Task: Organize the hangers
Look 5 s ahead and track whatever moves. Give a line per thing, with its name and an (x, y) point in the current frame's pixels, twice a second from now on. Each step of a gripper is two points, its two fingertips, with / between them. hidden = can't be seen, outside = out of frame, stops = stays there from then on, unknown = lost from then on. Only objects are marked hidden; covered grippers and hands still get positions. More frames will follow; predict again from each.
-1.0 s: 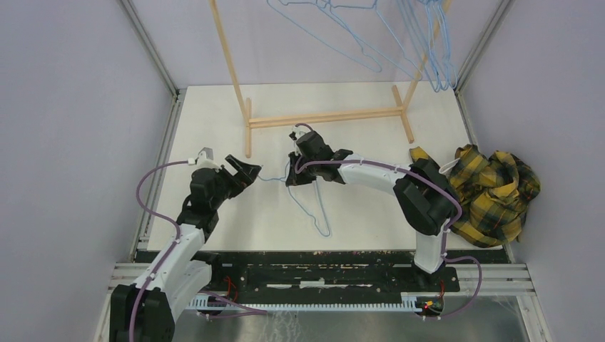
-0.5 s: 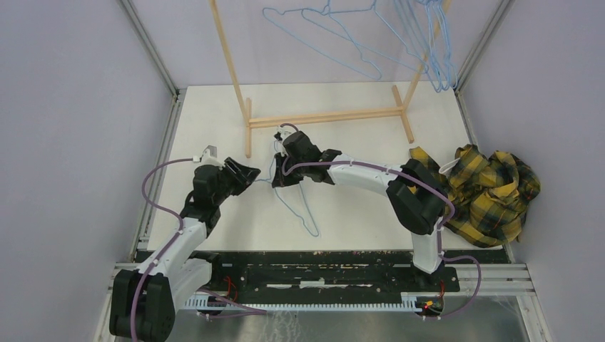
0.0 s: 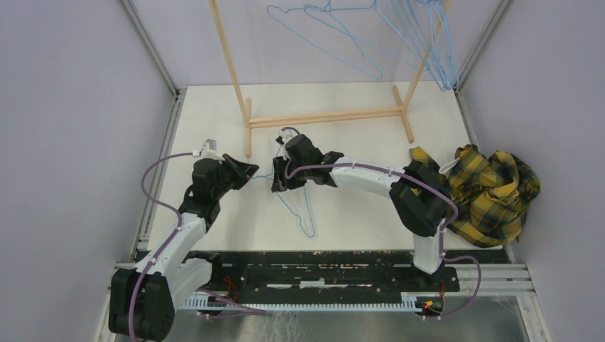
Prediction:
light blue wire hanger: (288, 182) (296, 184) (275, 120) (271, 61) (268, 56) (270, 76) (274, 68) (277, 59) (251, 39) (269, 29) (269, 27)
robot's left gripper: (257, 166)/(257, 166) (250, 164)/(264, 153) (235, 169)/(253, 161) (236, 179)/(254, 169) (234, 174)/(253, 165) (236, 113)/(258, 110) (261, 121)/(283, 122) (278, 121)/(278, 121) (266, 91)/(266, 91) (276, 86)/(276, 86) (278, 87)/(278, 87)
robot's right gripper: (273, 190)/(282, 188) (283, 197)/(283, 197) (267, 144)/(267, 144) (252, 68)/(252, 68) (248, 57)/(248, 57) (251, 82)/(251, 82) (246, 75)/(246, 75) (254, 75)/(254, 75) (278, 116)/(297, 111) (298, 137)/(319, 129) (303, 142)/(325, 134)

